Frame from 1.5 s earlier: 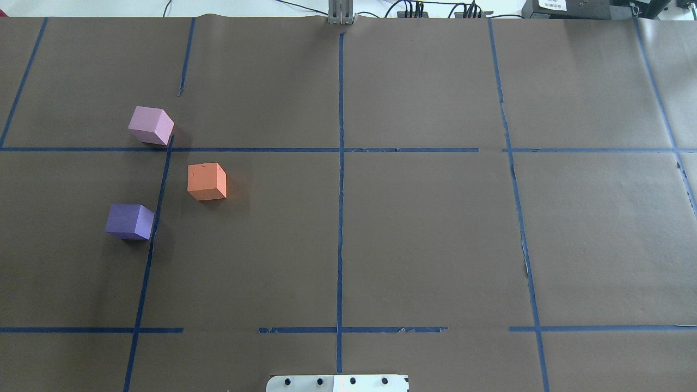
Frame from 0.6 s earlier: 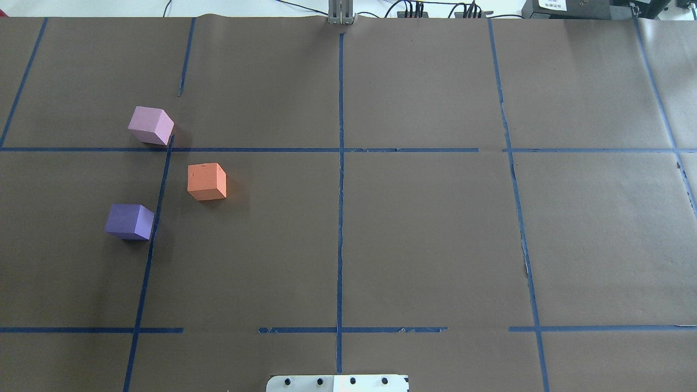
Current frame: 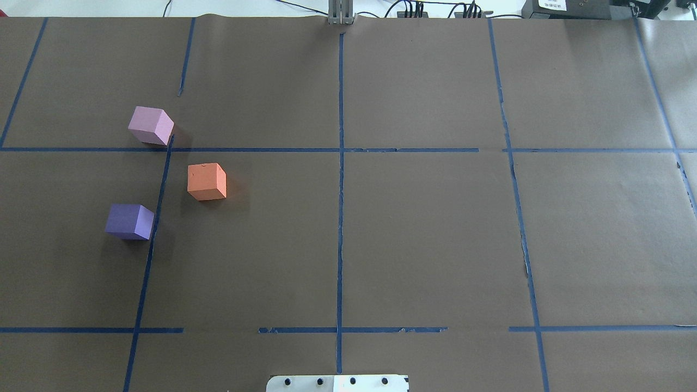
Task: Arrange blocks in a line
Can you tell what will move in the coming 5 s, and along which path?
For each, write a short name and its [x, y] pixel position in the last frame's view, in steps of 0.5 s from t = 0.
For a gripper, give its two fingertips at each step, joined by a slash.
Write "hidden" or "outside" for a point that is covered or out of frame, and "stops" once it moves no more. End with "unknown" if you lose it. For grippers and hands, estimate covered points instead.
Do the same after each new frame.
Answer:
orange block: [207, 182] [207, 182] [207, 182] [207, 182] [207, 182] [207, 182] [207, 182] [207, 182] [206, 180] [198, 164] [149, 137]
robot's left gripper: outside [9, 118]/[53, 121] [125, 149]/[166, 148] [177, 175]/[216, 176] [177, 172]/[215, 169] [178, 172]/[216, 167] [182, 178]/[221, 174] [186, 186]/[224, 182] [191, 189]/[224, 186] [186, 171]/[212, 169] [135, 140]/[162, 142]

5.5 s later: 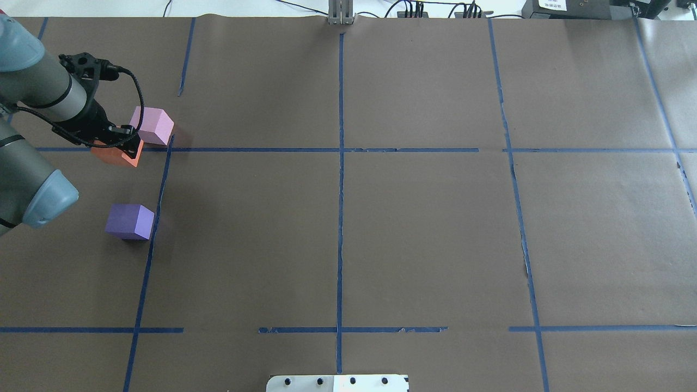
orange block: [119, 148] [123, 155] [128, 160] [133, 164] [139, 168] [143, 170] stops
robot's left gripper: [106, 151]/[133, 154] [108, 158]/[134, 162] [116, 163]/[140, 166] [123, 169]/[146, 171] [128, 173]/[152, 175] [131, 175]/[155, 178] [122, 174]/[158, 177] [119, 166]/[156, 170] [83, 144]/[123, 147] outside/[22, 125] outside

